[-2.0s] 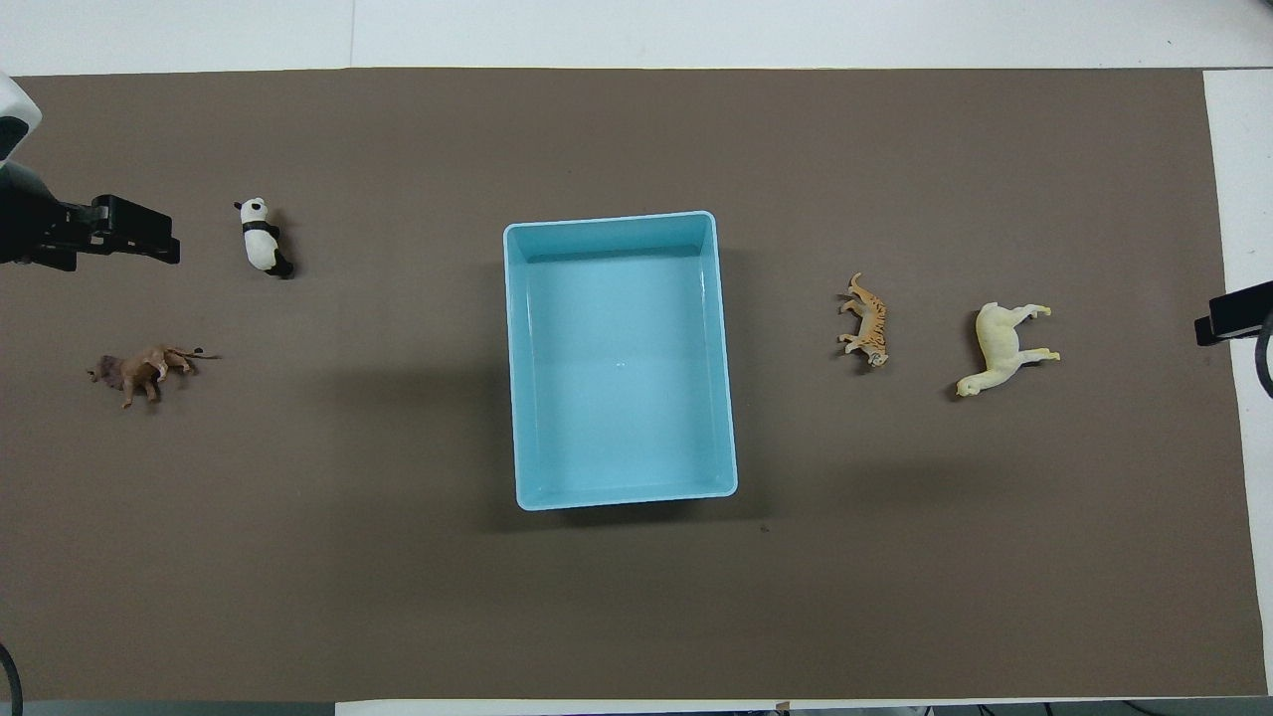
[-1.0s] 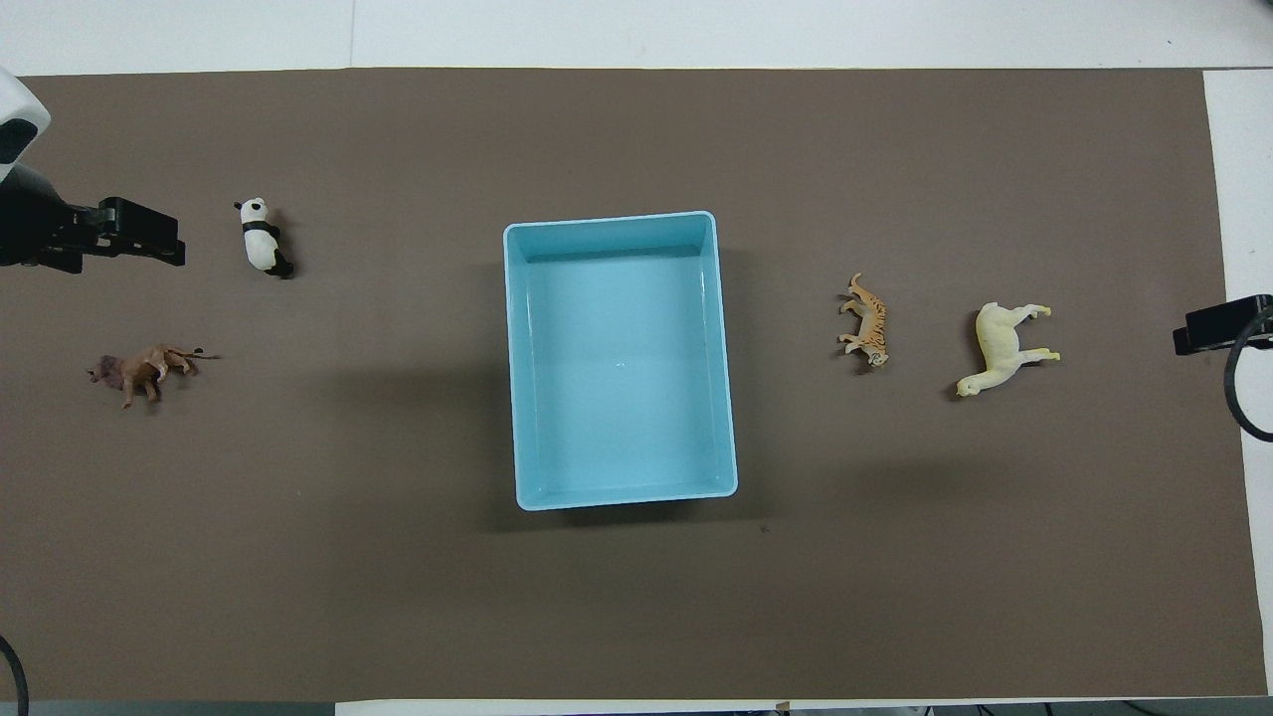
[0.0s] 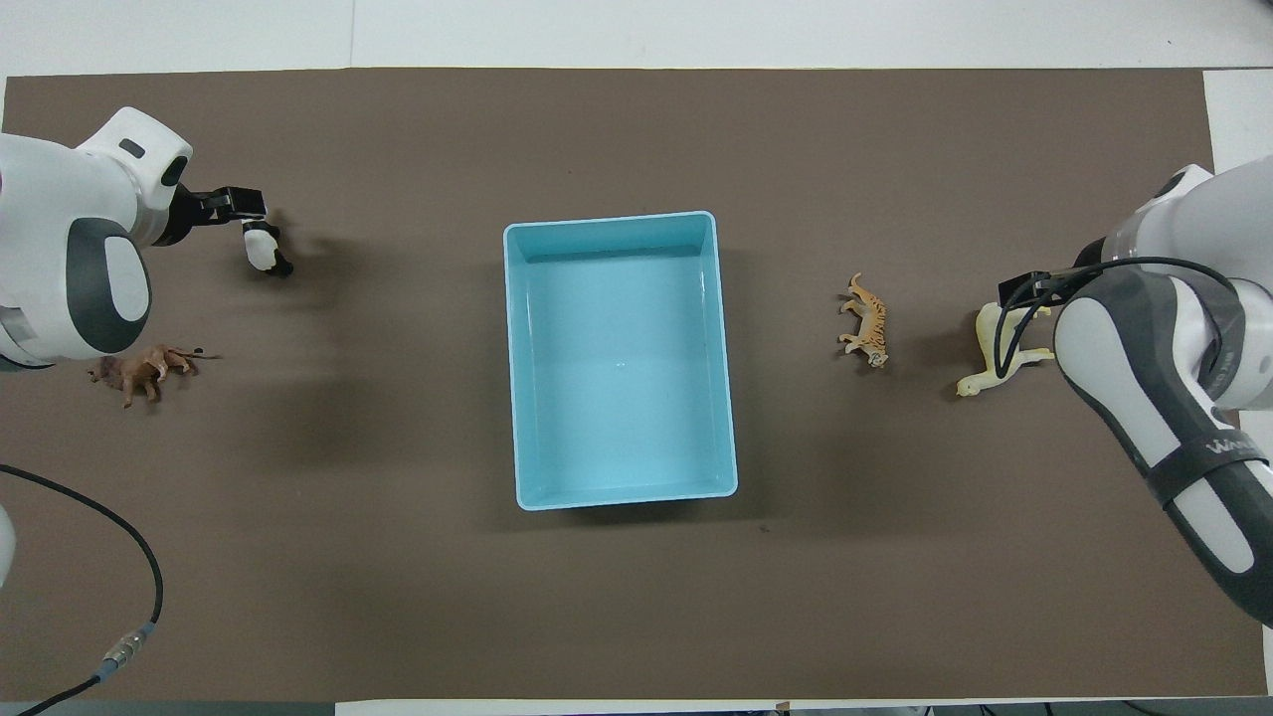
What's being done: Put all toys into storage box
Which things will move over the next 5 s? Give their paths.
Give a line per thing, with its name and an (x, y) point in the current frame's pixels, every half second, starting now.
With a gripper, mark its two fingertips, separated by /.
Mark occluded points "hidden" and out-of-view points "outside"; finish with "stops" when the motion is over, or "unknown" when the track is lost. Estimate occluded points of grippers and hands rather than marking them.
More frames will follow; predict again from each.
toy panda: (262, 239) (262, 239) (268, 236) (306, 218) (471, 245) (578, 279) (564, 290) (553, 290) stops
cream toy llama: (1002, 346) (1002, 346) (1003, 346) (1004, 345) (1010, 335) (1014, 322) (1005, 307) (910, 307) (728, 331) (621, 366) (621, 363)
robot's left gripper: (253, 207)/(182, 221) (275, 217)/(207, 230) (282, 238)/(255, 245) (298, 205)/(269, 217) (530, 235)/(500, 252) (585, 267)/(558, 283) (588, 252)/(531, 288) (444, 206)/(372, 251) (208, 268)/(123, 270) (122, 351)/(48, 325) (130, 368)/(57, 344)
robot's right gripper: (1089, 294)/(1012, 301) (1053, 318)/(981, 325) (1045, 332)/(974, 339) (1028, 337)/(976, 342) (1020, 333)/(988, 335) (1031, 316)/(1000, 316) (1035, 295)/(1001, 292) (964, 275)/(929, 266) (768, 317)/(734, 303) (652, 360)/(619, 349) (663, 358)/(618, 342)

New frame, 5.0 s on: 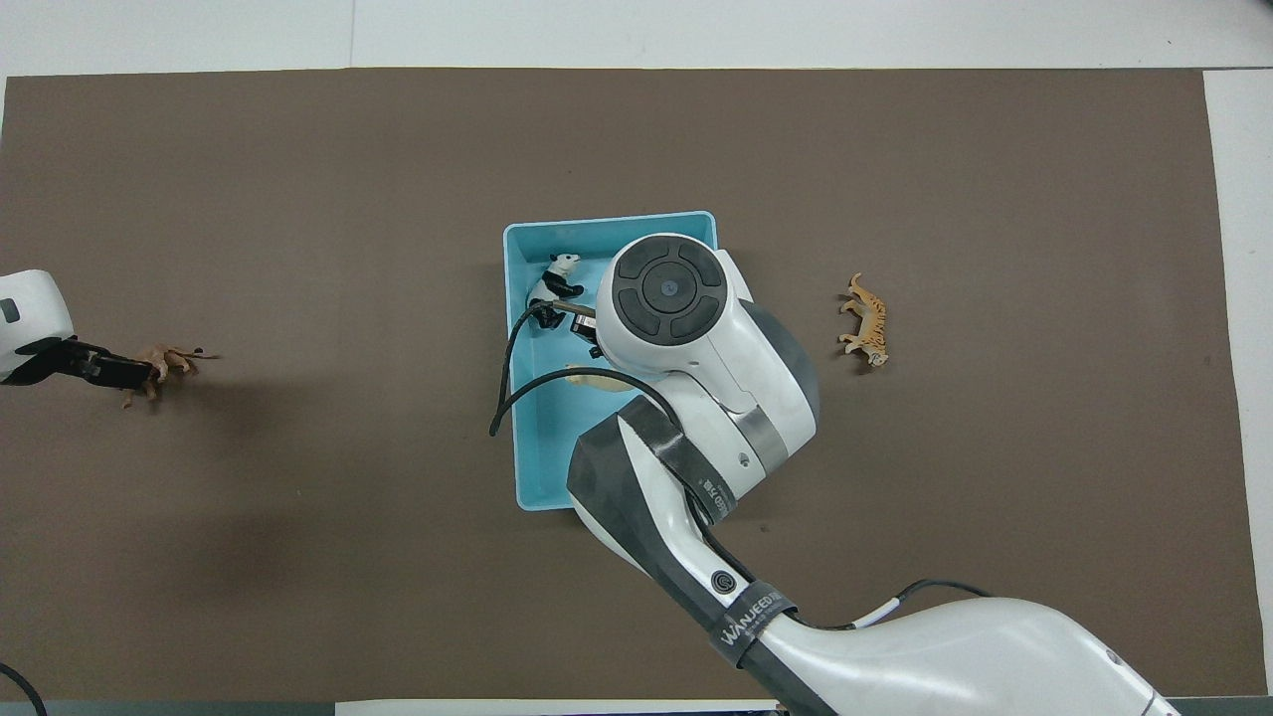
cream toy llama: (621, 364) (636, 336) stops
brown toy lion: (147, 372) (147, 372) (149, 374) (151, 377) (147, 371) (245, 310) (462, 252) (567, 274) (585, 286) (580, 269) (579, 271)
robot's left gripper: (131, 368)/(58, 344) (139, 379)/(68, 351) (157, 379)/(89, 351) (167, 380)/(113, 356) (163, 372)/(139, 365) (250, 278)/(221, 280) (474, 222)/(448, 233) (591, 254)/(567, 264) (594, 258)/(548, 278) (578, 231)/(510, 265) (361, 184)/(286, 236)
robot's right gripper: (662, 358)/(618, 343) (729, 318)/(654, 296) (882, 233)/(796, 219) (972, 263)/(895, 253) (956, 297)/(881, 294) (930, 320)/(859, 318) (915, 330)/(846, 330) (907, 332)/(849, 332) (905, 330)/(853, 329) (892, 330)/(860, 329) (899, 312)/(873, 308)

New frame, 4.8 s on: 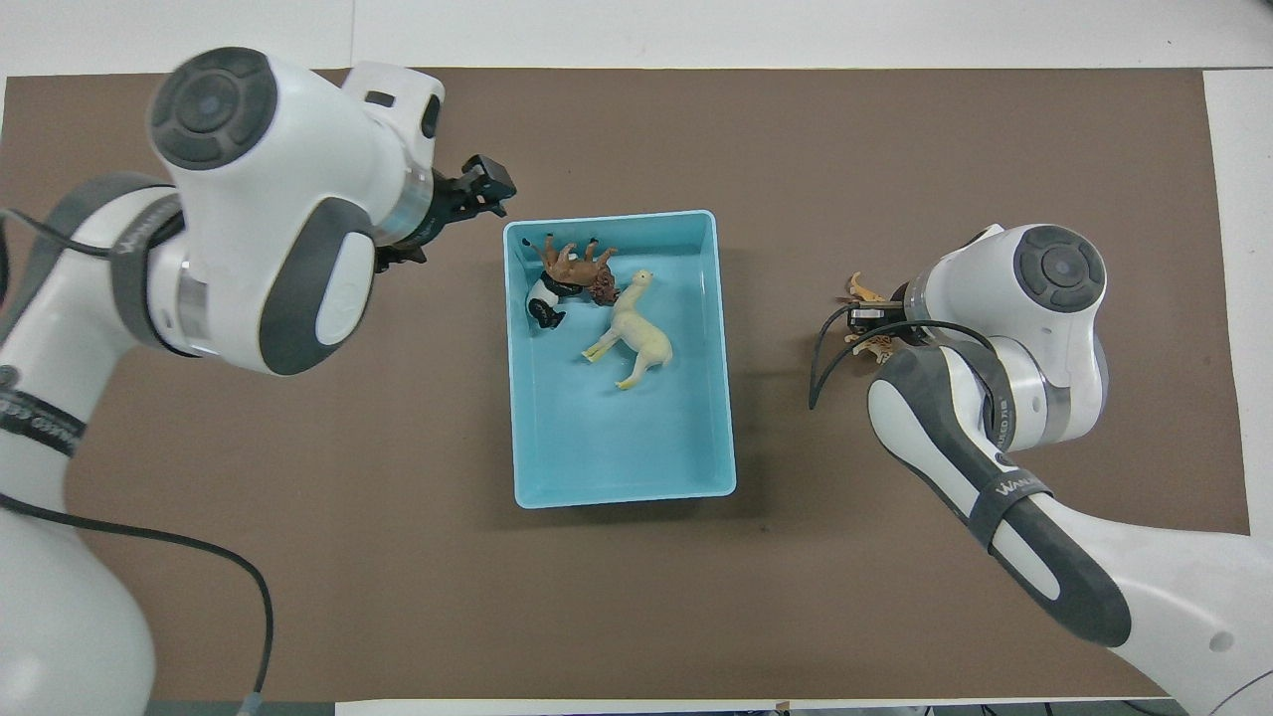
orange toy tiger: (869, 320) (846, 292) hidden hidden (588, 390) (585, 410) stops
robot's left gripper: (456, 198)/(384, 244) (234, 203)/(146, 244) (199, 240)/(103, 261) (151, 247)/(55, 266) (176, 253)/(80, 268) (141, 257)/(43, 275) (148, 261)/(48, 278) stops
robot's right gripper: (891, 327)/(867, 325) (800, 303)/(771, 294) (649, 363)/(620, 354) (654, 361)/(621, 350) (718, 344)/(637, 321) (957, 231)/(861, 238) (1165, 299)/(1055, 309) (1226, 318)/(1117, 320) (1214, 320)/(1109, 319) (1213, 316)/(1108, 315) (1214, 308)/(1109, 307)

